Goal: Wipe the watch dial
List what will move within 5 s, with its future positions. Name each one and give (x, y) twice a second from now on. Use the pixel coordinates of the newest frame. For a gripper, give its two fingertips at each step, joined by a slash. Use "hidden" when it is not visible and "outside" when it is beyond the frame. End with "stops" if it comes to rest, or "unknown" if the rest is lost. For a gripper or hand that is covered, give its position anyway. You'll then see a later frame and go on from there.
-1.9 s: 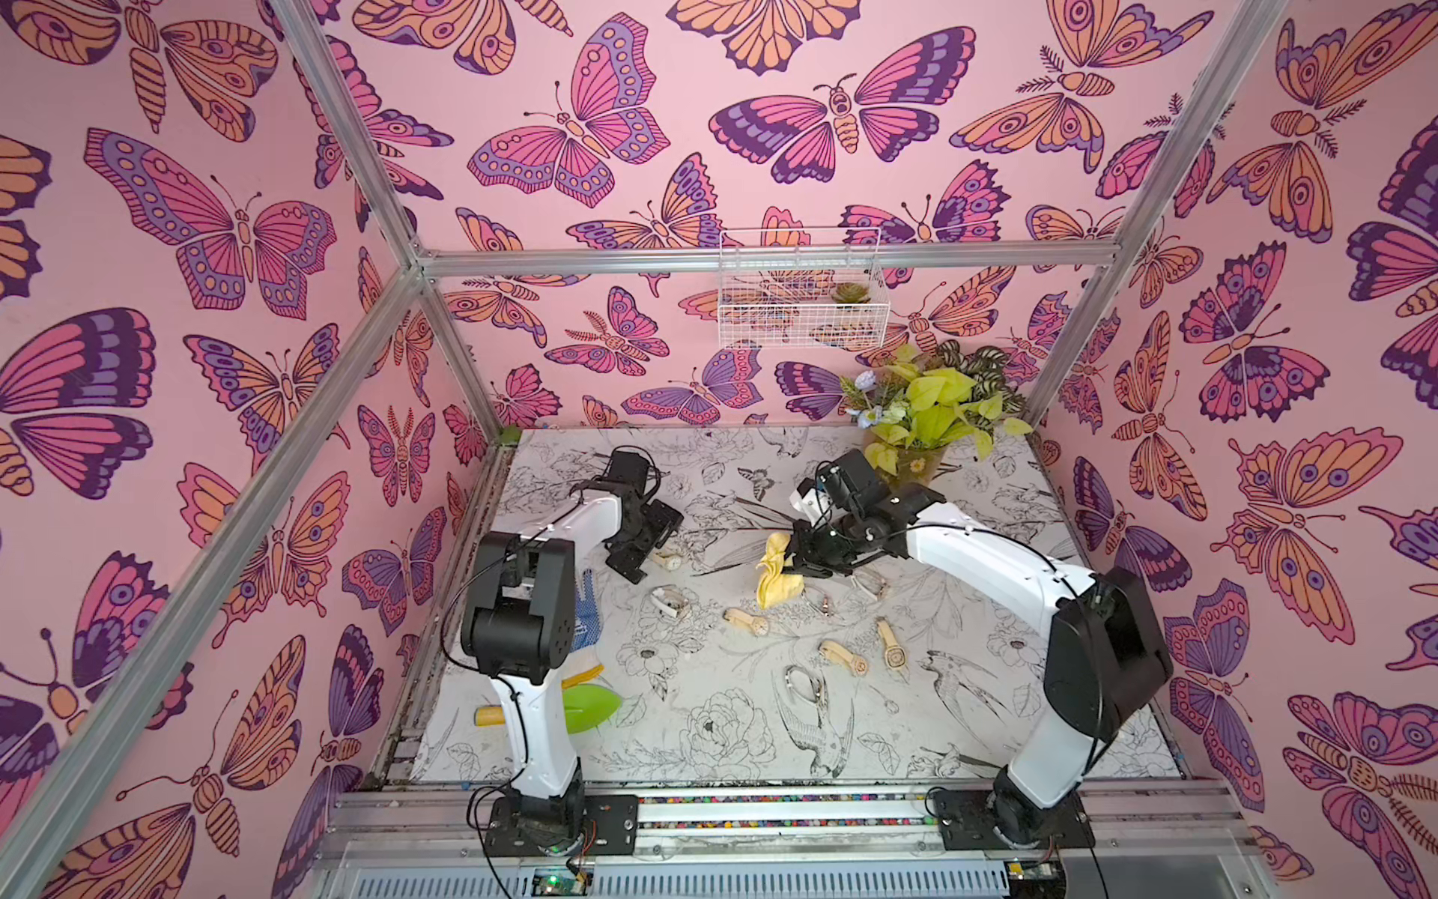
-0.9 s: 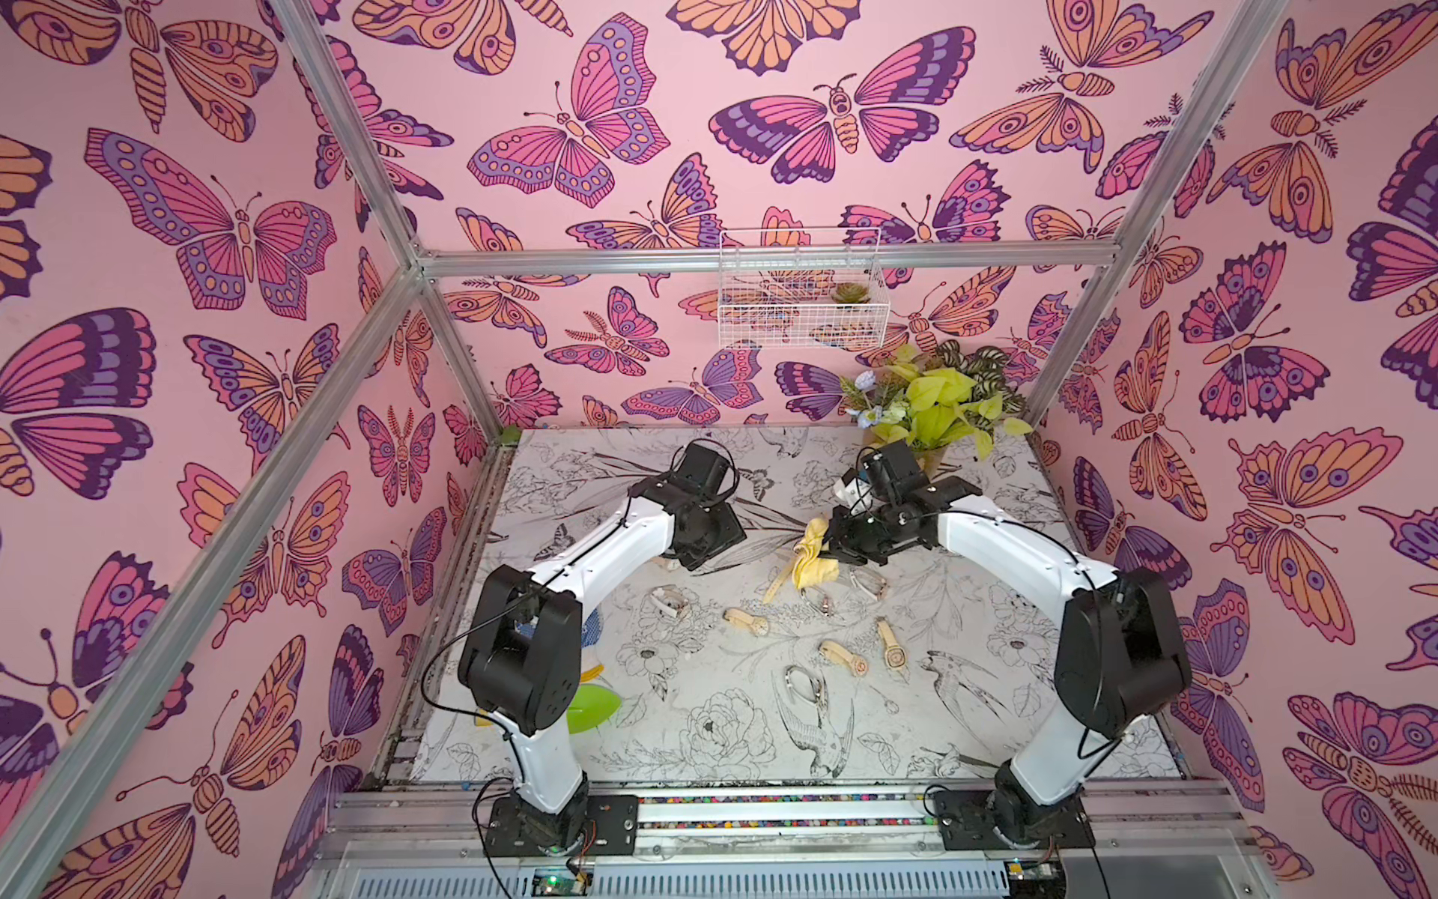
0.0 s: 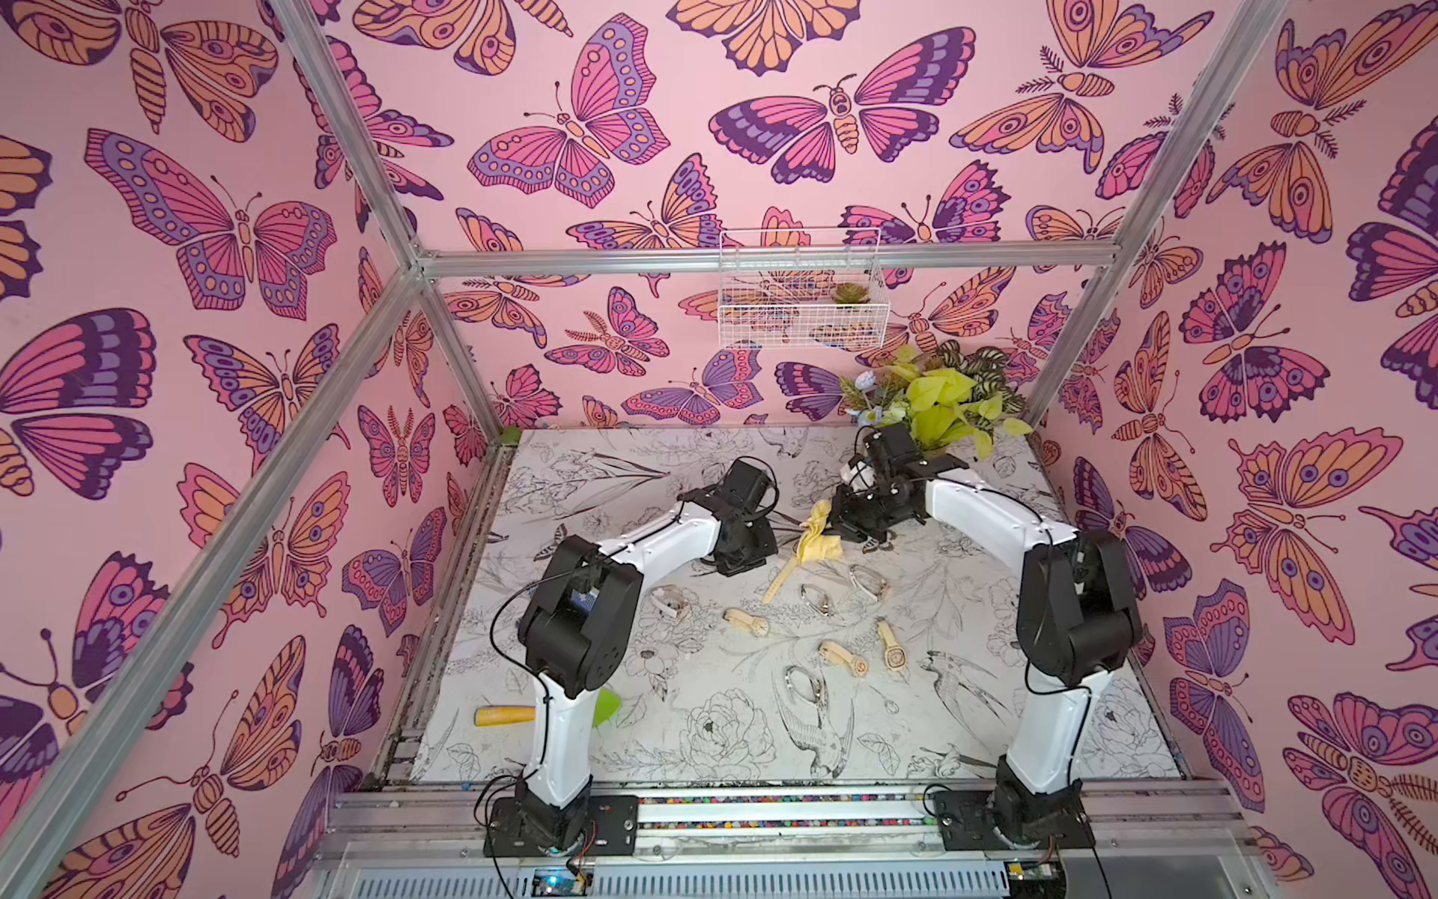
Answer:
robot's left gripper: (763, 560)/(765, 560) (781, 575)/(782, 575) (779, 585)/(781, 585) (780, 586)/(781, 585) (778, 585)/(779, 585) (777, 585)/(779, 585) (775, 587)/(776, 587) (762, 593)/(764, 593) (762, 594)/(764, 593) (761, 593)/(763, 593) (723, 584)/(725, 583)
robot's right gripper: (819, 530)/(823, 533) (823, 525)/(828, 528) (822, 528)/(826, 531) (810, 529)/(815, 532) (789, 539)/(794, 542) (793, 542)/(798, 544) (809, 547)/(814, 549) (812, 546)/(816, 549) (828, 549)/(833, 552) (834, 529)/(838, 531) (801, 525)/(805, 527)

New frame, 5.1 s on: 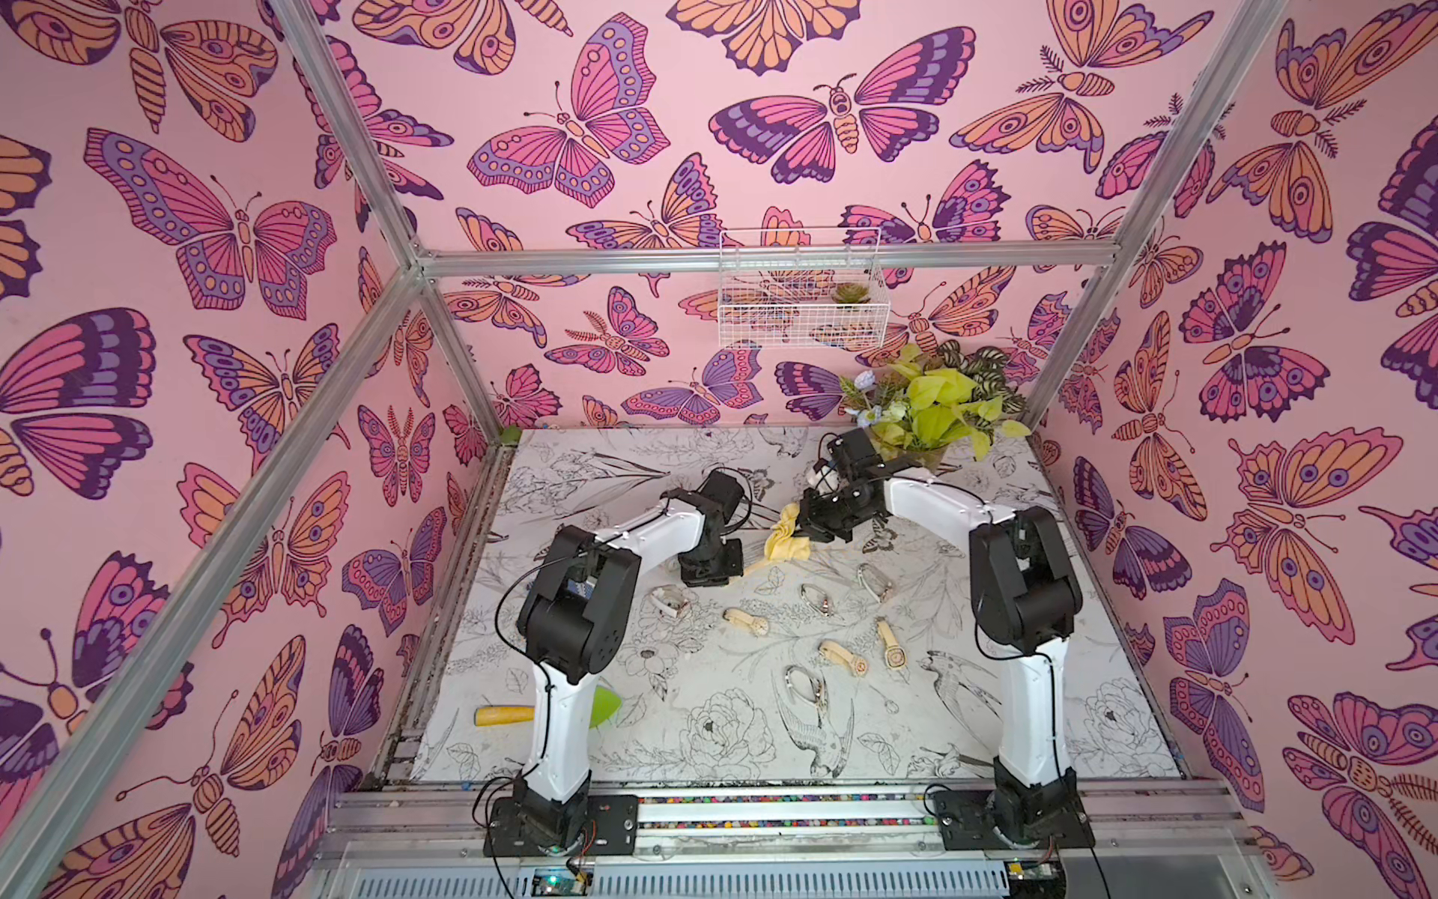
yellow cloth: (784, 537) (771, 542) (777, 546) (802, 543) (807, 533) (804, 533) (796, 537) (788, 540) (788, 546) (808, 546) (823, 547)
robot's left gripper: (722, 584)/(723, 584) (720, 584)/(722, 584) (719, 585)/(720, 585) (709, 586)/(710, 586) (715, 582)/(716, 582) (747, 564)/(748, 564) stops
robot's right gripper: (787, 533)/(792, 535) (768, 539)/(772, 541) (783, 545)/(788, 546) (815, 540)/(820, 542) (810, 526)/(815, 527) (809, 526)/(813, 528) (805, 527)/(809, 529) (791, 536)/(796, 538) (789, 542)/(794, 544) (813, 540)/(819, 542) (824, 537)/(829, 539)

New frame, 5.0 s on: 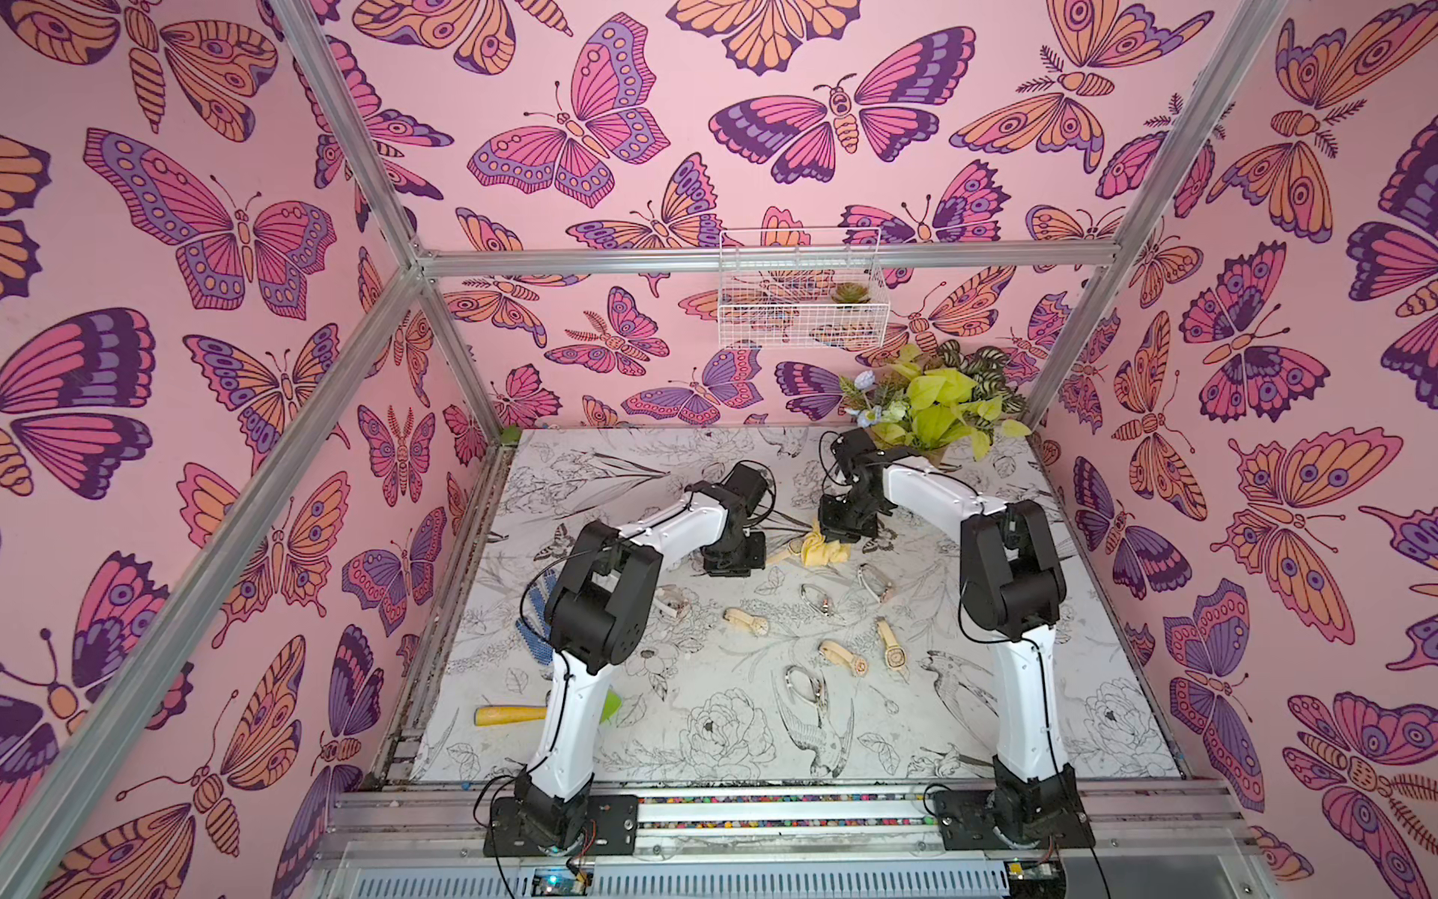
yellow cloth: (822, 546) (833, 555) (843, 563) (851, 574) (856, 587) (861, 588) (866, 590) (871, 593) (872, 593) (868, 595) (847, 581)
white watch: (820, 694) (820, 694) (820, 694) (820, 694) (820, 694) (820, 694) (820, 694) (820, 694) (820, 691) (815, 683) (787, 643)
robot's left gripper: (746, 575)/(747, 575) (746, 558)/(747, 558) (714, 560)/(770, 552) (708, 608)/(763, 585) (722, 656)/(767, 615) (764, 690)/(795, 644) (776, 702)/(803, 656) (798, 698)/(815, 669) (803, 693)/(810, 679) (807, 686)/(809, 682) (782, 625)/(784, 621)
robot's right gripper: (824, 539)/(829, 540) (831, 511)/(837, 512) (847, 556)/(853, 557) (853, 569)/(859, 571) (862, 582)/(868, 584) (866, 583)/(872, 585) (868, 590)/(874, 592) (872, 594)/(878, 595) (876, 594)/(882, 595) (876, 593)/(882, 595) (863, 584)/(869, 586)

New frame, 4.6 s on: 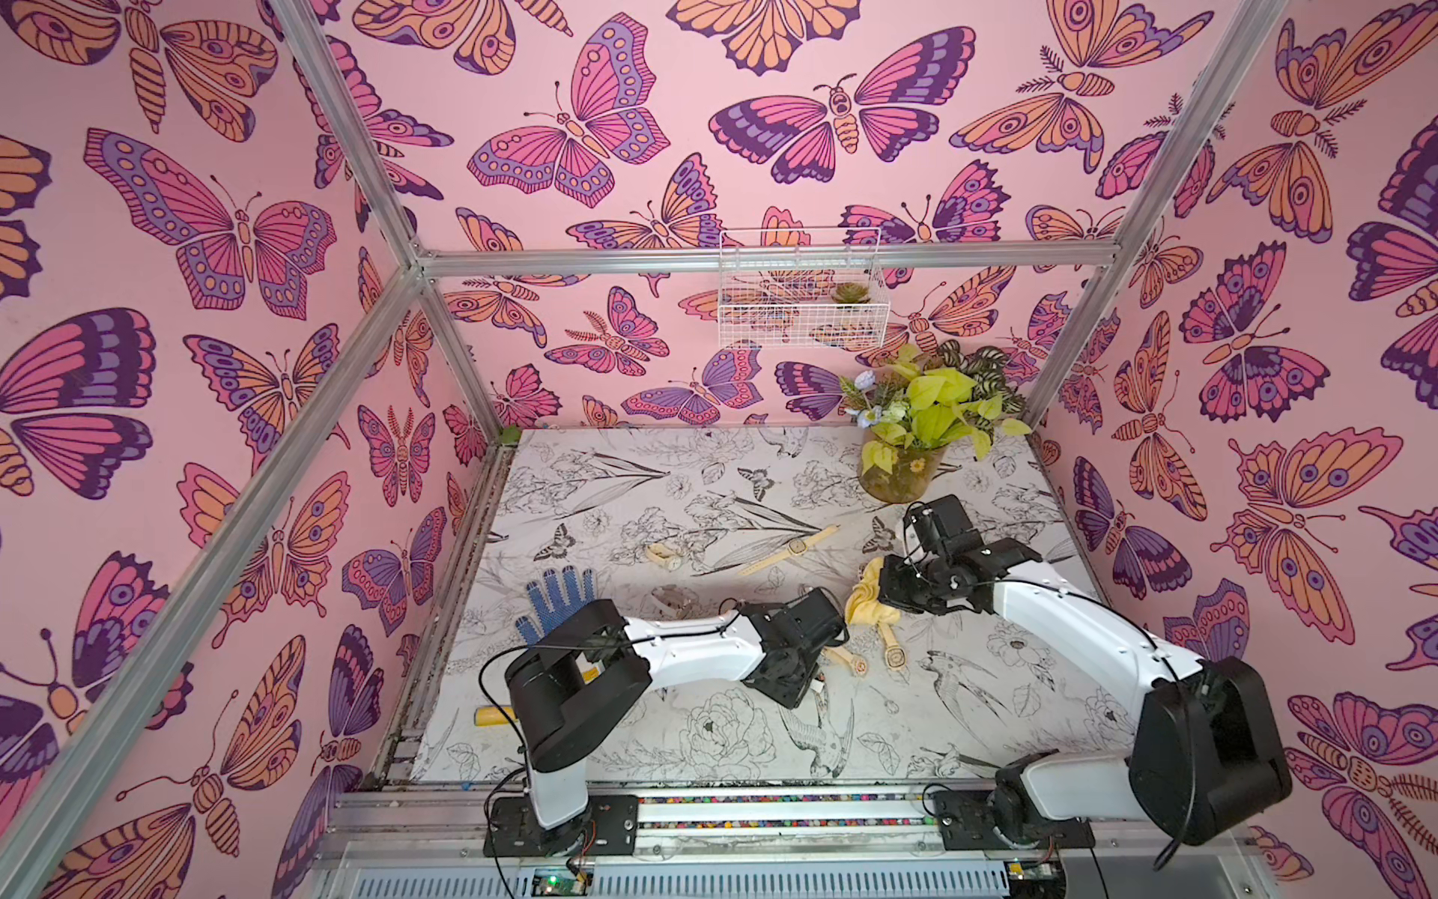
yellow cloth: (867, 596) (840, 576) (811, 558) (777, 544) (748, 537) (739, 537) (728, 524) (722, 502) (727, 532) (731, 561) (723, 571)
white watch: (813, 681) (777, 629) (745, 586) (724, 566) (719, 548) (717, 548) (717, 557) (726, 557) (720, 555) (714, 553) (709, 553)
robot's left gripper: (801, 679)/(803, 675) (771, 614)/(773, 610) (735, 584)/(737, 581) (719, 557)/(721, 554) (725, 537)/(726, 535) (727, 536)/(728, 533) (727, 544)/(728, 541) (726, 547)/(727, 545) (722, 542)/(723, 540) stops
robot's right gripper: (875, 593)/(880, 595) (856, 575)/(861, 577) (812, 561)/(816, 564) (776, 546)/(780, 549) (750, 535)/(754, 538) (737, 537)/(741, 540) (725, 520)/(729, 523) (734, 493)/(738, 497) (752, 535)/(756, 538) (739, 571)/(743, 573) (718, 565)/(723, 567)

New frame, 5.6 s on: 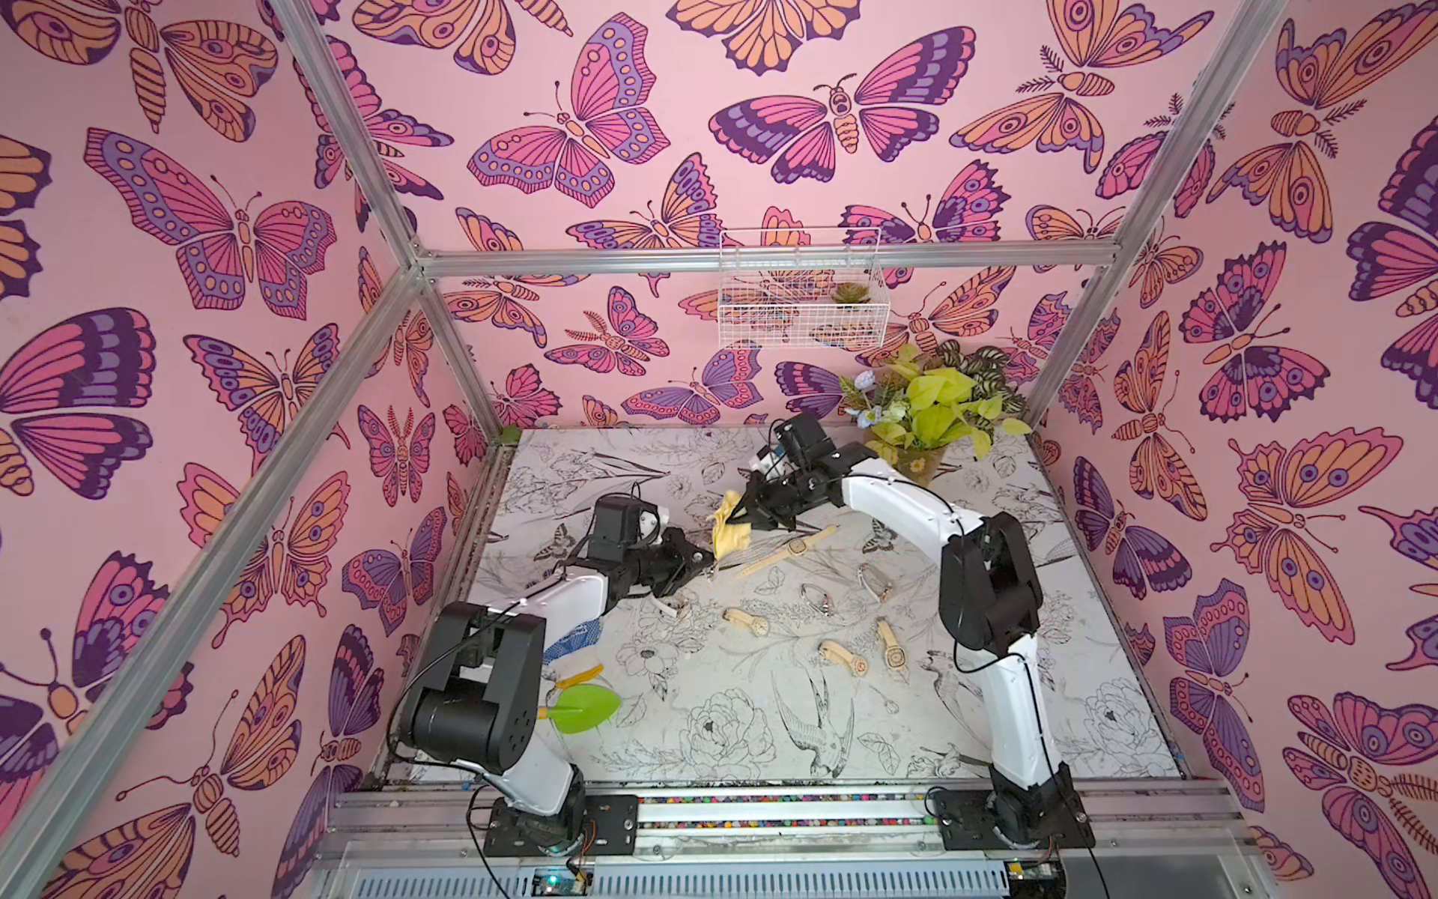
yellow cloth: (728, 528) (762, 517) (757, 557) (737, 564) (722, 546) (727, 521) (759, 513) (757, 552) (729, 565) (711, 532) (735, 516)
robot's right gripper: (726, 520)/(731, 523) (763, 512)/(766, 515) (757, 551)/(762, 553) (737, 560)/(741, 562) (717, 552)/(722, 554) (705, 513)/(709, 516) (764, 506)/(768, 509) (761, 554)/(766, 557) (723, 564)/(727, 567) (700, 527)/(704, 530) (745, 504)/(748, 507)

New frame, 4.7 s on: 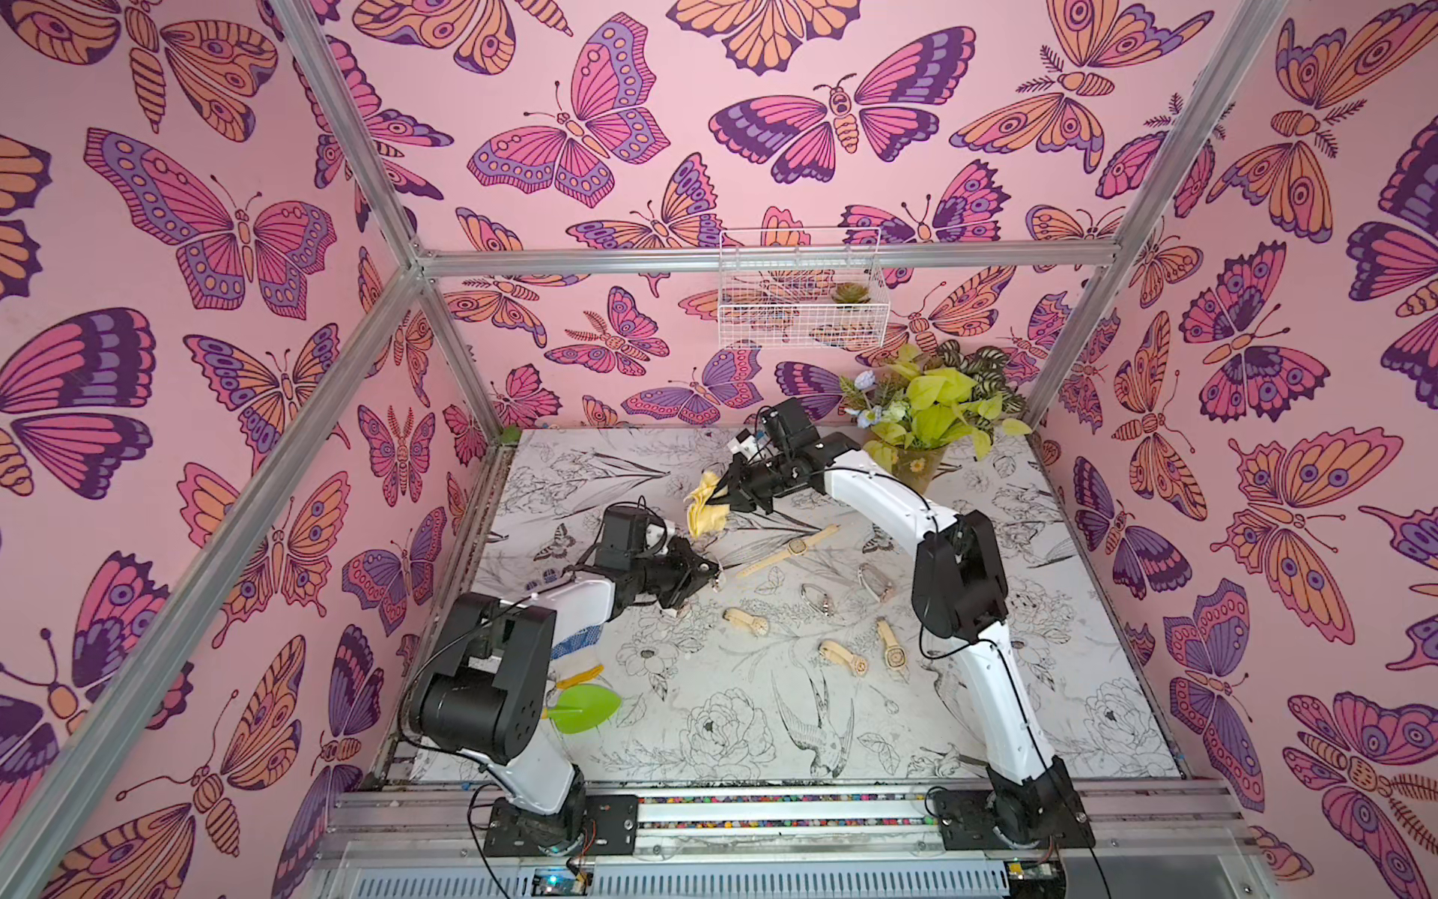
yellow cloth: (705, 506) (755, 524) (761, 533) (767, 542) (771, 543) (774, 541) (777, 540) (793, 555) (818, 560) (843, 569) (855, 570)
robot's left gripper: (718, 571)/(720, 569) (715, 577)/(716, 575) (704, 593)/(706, 591) (703, 595)/(705, 593) (700, 599)/(705, 593) (694, 601)/(712, 583) (692, 582)/(716, 561) (705, 578)/(732, 560) (742, 577)/(772, 562) (757, 598)/(789, 580) (764, 603)/(805, 568)
robot's right gripper: (704, 501)/(708, 504) (754, 517)/(758, 520) (767, 536)/(771, 539) (768, 538)/(772, 541) (769, 536)/(773, 539) (770, 536)/(774, 539) (776, 532)/(780, 535) (794, 548)/(798, 551) (820, 553)/(824, 556) (844, 562)/(848, 565) (858, 566)/(863, 569)

